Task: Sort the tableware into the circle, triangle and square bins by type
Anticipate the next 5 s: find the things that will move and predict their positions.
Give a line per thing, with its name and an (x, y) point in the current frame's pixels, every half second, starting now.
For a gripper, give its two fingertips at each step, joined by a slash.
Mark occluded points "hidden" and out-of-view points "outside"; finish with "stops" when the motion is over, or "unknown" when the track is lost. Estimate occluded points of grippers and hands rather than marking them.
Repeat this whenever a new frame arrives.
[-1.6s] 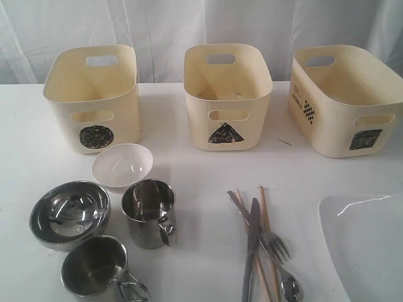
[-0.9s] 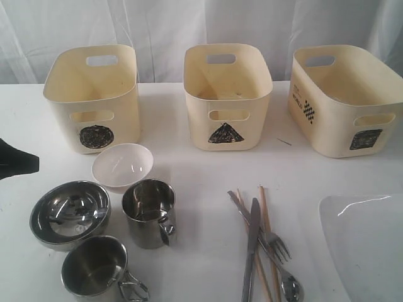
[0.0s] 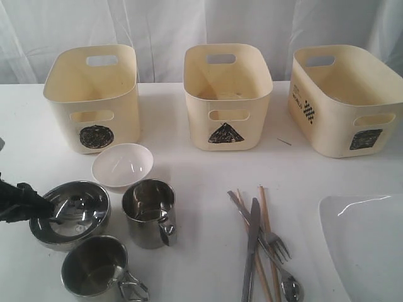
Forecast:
steel bowl: (70, 215) (51, 126) (33, 37) hidden (69, 22) (95, 48) (99, 86) (93, 90) stops
robot's left gripper: (24, 195)/(54, 192) (45, 206)/(55, 206) (21, 80)/(28, 79) outside (71, 7)/(81, 7) (66, 19)/(74, 17) (69, 19)/(93, 16) outside (63, 30)/(65, 29) (82, 141)/(84, 141) (68, 150)/(98, 137)

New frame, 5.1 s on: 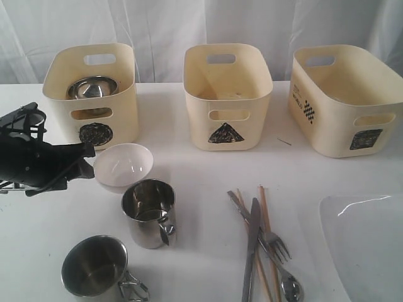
white bowl: (123, 167) (118, 167) (113, 167) (78, 103) (35, 22) (57, 40) (95, 83) (94, 89) stops
steel mug with flat handle: (149, 213) (149, 213) (149, 213) (149, 213) (149, 213) (149, 213) (149, 213) (149, 213) (148, 212) (135, 198) hidden
robot's left gripper: (69, 152)/(98, 137) (72, 141)/(99, 125) (90, 156)/(112, 144) (88, 108)/(93, 105) outside (92, 2)/(98, 1) (84, 13)/(109, 14) (90, 65)/(112, 62) (152, 153)/(169, 160) (145, 161)/(160, 168) (129, 52)/(136, 57)

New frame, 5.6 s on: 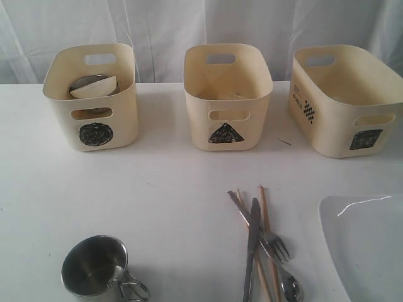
steel mug with flat handle: hidden (98, 41) (98, 106) (97, 109) stops
steel mug with wire handle: (99, 274) (99, 274) (99, 274) (99, 274) (100, 277) (89, 255) (98, 194) hidden hidden (91, 48) (104, 82)
robot's left gripper: outside outside outside (81, 106)/(107, 110) (120, 208)/(136, 220) (91, 208)/(110, 223) (94, 163)/(111, 170) outside outside (84, 19)/(101, 17) (91, 45)/(116, 43)

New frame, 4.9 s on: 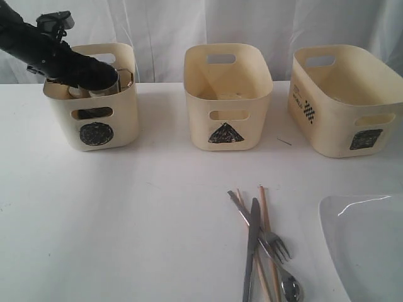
robot's left gripper: (91, 47)/(116, 45) outside outside outside outside outside outside outside outside outside outside

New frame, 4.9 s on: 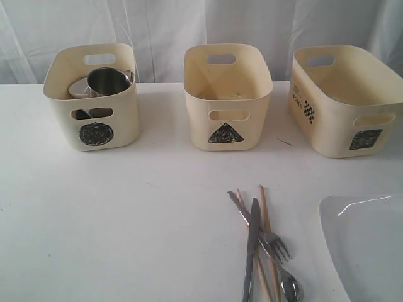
steel table knife: (251, 250) (251, 250) (251, 250) (251, 250) (251, 250) (251, 250) (251, 250) (244, 250) (221, 234) (219, 151) (242, 30)
robot's right gripper: outside outside outside (375, 96)/(375, 96) (287, 266)/(287, 266) (246, 236)/(246, 236) (226, 277)/(254, 268) (226, 290)/(254, 282) (229, 276)/(236, 274) (213, 169)/(221, 167) (239, 21)/(246, 20)

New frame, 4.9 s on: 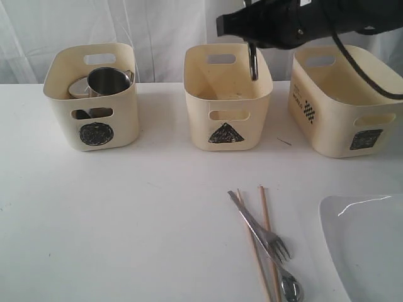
steel table knife: (249, 26) (223, 42) hidden hidden hidden hidden hidden hidden hidden hidden hidden
steel spoon: (269, 254) (269, 254) (269, 254) (269, 254) (269, 254) (269, 253) (269, 243) (258, 187) (226, 56) (217, 79) (227, 111)
steel fork: (260, 228) (260, 228) (260, 228) (260, 228) (260, 228) (258, 224) hidden (278, 221) stops
robot's right gripper: (245, 36)/(253, 35) (221, 60)/(227, 60) (227, 66)/(239, 65) (271, 168)/(286, 166) (258, 231)/(272, 227) (269, 265)/(282, 261) (275, 265)/(277, 264) (263, 226)/(266, 225) (230, 43)/(233, 43) (220, 59)/(223, 59) (213, 73)/(225, 73)

